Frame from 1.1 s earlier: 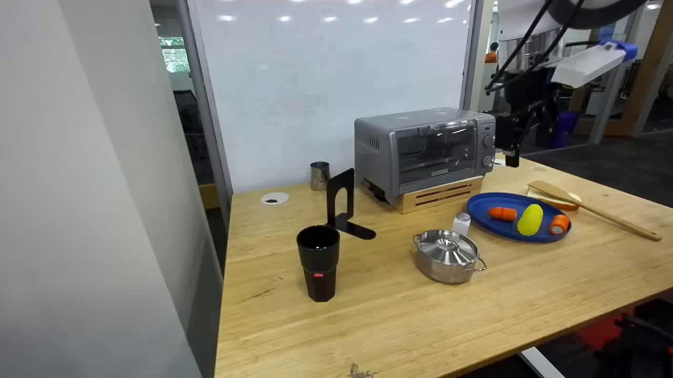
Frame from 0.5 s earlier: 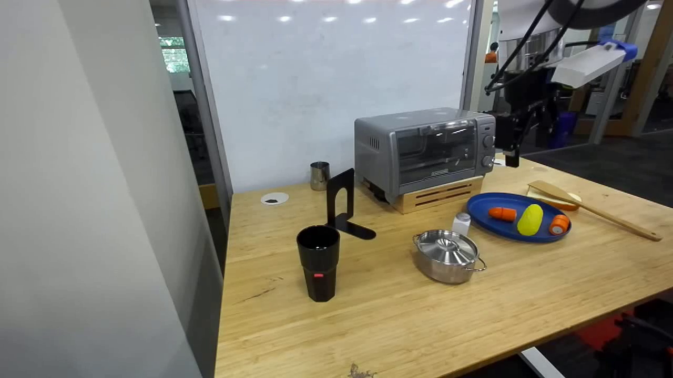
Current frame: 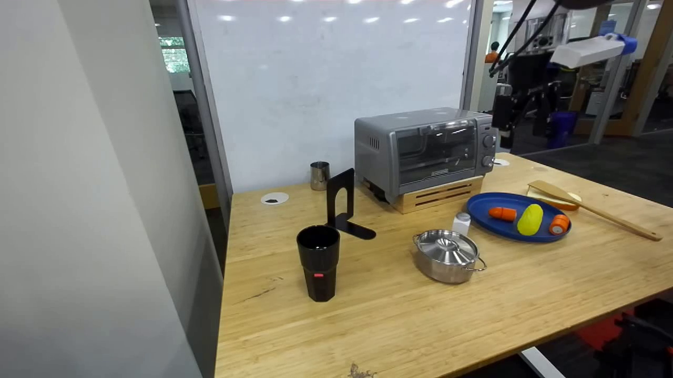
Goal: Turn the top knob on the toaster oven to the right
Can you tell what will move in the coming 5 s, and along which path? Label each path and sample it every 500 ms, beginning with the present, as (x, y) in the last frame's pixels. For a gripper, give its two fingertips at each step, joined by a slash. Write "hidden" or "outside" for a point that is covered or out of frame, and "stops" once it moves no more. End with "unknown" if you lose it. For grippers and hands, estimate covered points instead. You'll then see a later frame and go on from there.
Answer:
gripper: (535, 135)/(507, 147) (535, 120)/(513, 120) (524, 123)/(506, 120) (517, 127)/(498, 126) (518, 130)/(500, 128) (523, 140)/(505, 139) (517, 140)/(502, 141) (505, 141)/(491, 144) (499, 144)/(485, 147) (496, 146)/(486, 148) (496, 147)/(493, 148)

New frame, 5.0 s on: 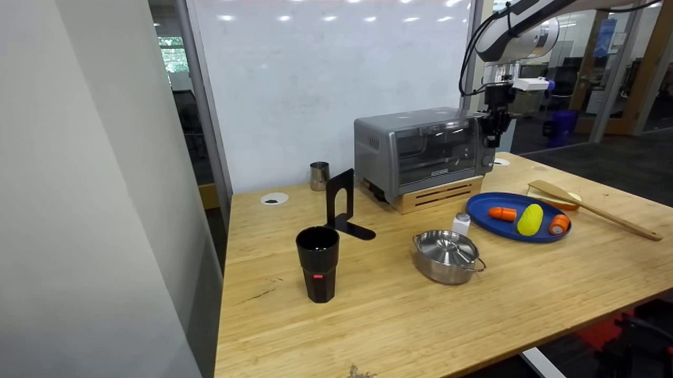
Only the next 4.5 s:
gray toaster oven: (425, 153) (425, 153) (425, 153) (428, 153) (435, 155) (442, 157) stops
slotted wooden stand: (427, 191) (427, 191) (427, 191) (431, 192) (439, 193) (447, 195) stops
gripper: (496, 147)/(493, 148) (495, 147)/(492, 148) (494, 148)/(492, 148) (494, 149)/(493, 148) (506, 150)/(505, 149) (513, 151)/(513, 149) (514, 150)/(513, 147) (521, 139)/(521, 129) (526, 108)/(515, 101) (548, 96)/(527, 103)

